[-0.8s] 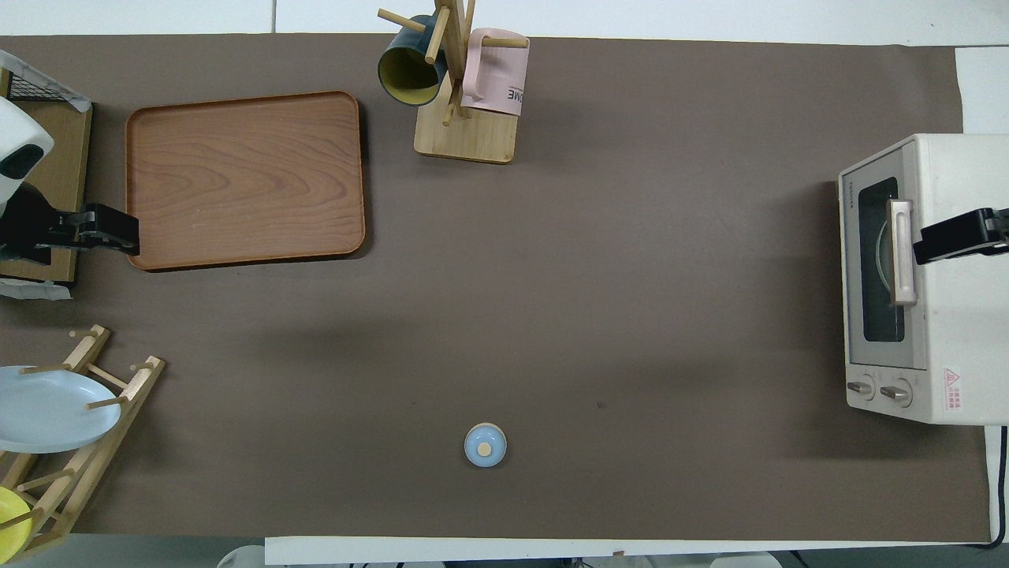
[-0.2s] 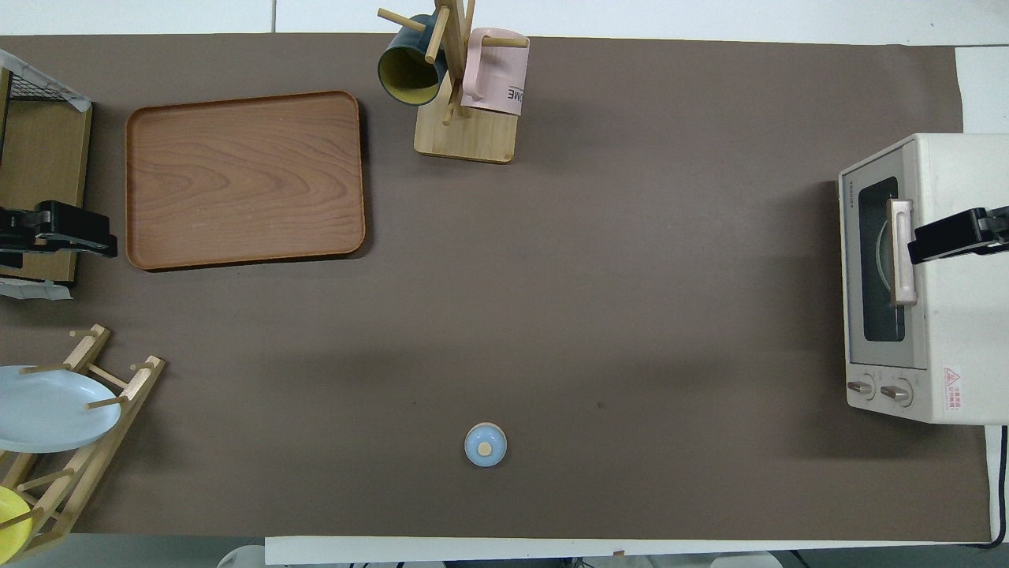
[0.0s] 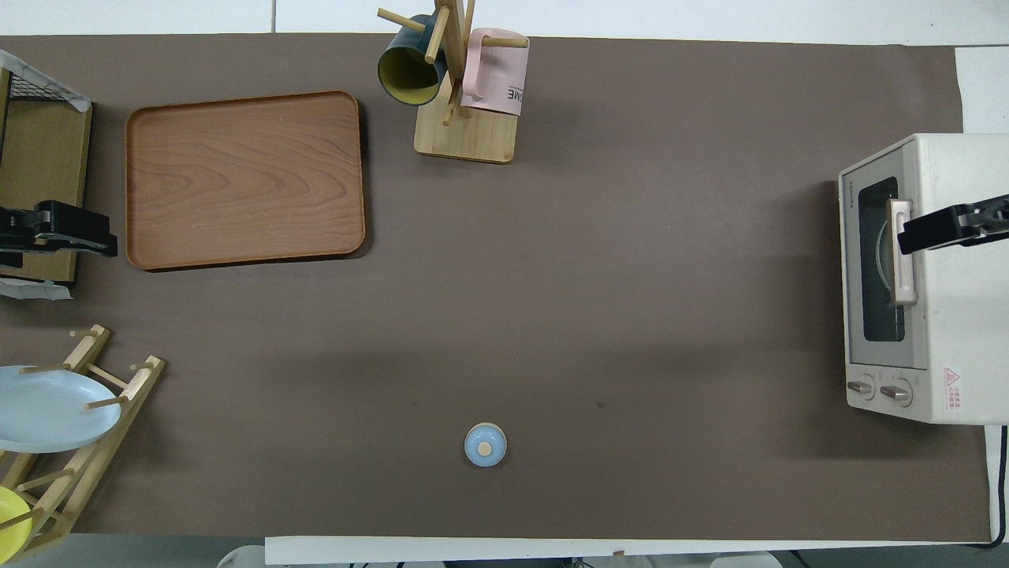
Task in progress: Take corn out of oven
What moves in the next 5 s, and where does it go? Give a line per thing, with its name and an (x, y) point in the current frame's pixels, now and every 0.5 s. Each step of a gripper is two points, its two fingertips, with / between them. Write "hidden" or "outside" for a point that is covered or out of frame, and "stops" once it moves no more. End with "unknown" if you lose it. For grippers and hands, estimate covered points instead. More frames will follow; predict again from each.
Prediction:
toaster oven door: (881, 256) (881, 256) (879, 256) (835, 262) (795, 268) stops
pale green plate: hidden hidden hidden hidden hidden hidden hidden (508, 262) (454, 281) stops
yellow corn cob: hidden hidden hidden hidden hidden hidden hidden (525, 256) (467, 276) (443, 284) (434, 287)
robot's left gripper: (104, 244)/(15, 256) (98, 244)/(9, 257) (98, 244)/(9, 257) (98, 244)/(9, 257) (98, 244)/(8, 257) (98, 244)/(8, 257) (98, 244)/(8, 257) (98, 244)/(8, 257) (97, 244)/(8, 257) (195, 239)/(119, 254) (436, 271)/(381, 291)
robot's right gripper: (986, 230)/(906, 242) (911, 242)/(902, 244) (899, 247)/(899, 247) (752, 233)/(748, 234) (809, 230)/(762, 232) (819, 249)/(787, 250) (756, 236)/(755, 236) (481, 253)/(479, 253) (397, 270)/(385, 268) (534, 196)/(496, 190) (696, 242)/(696, 242)

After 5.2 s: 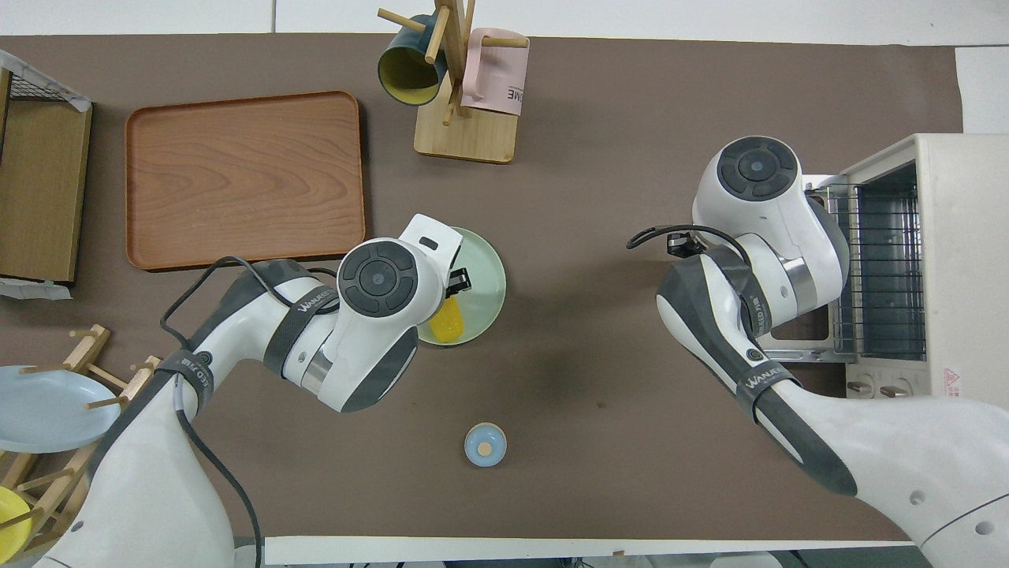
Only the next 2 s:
toaster oven door: (795, 268) (795, 268) (828, 262) (881, 256) (881, 256)
yellow corn cob: (434, 287) (378, 239) (220, 178) stops
robot's left gripper: (449, 283)/(401, 300) (398, 239)/(367, 248) (235, 183)/(203, 187) (220, 164)/(155, 173) (48, 252)/outside
robot's right gripper: (707, 259)/(706, 259) (735, 264)/(734, 264) (839, 243)/(837, 244) (978, 228)/(926, 234) outside/(947, 240)

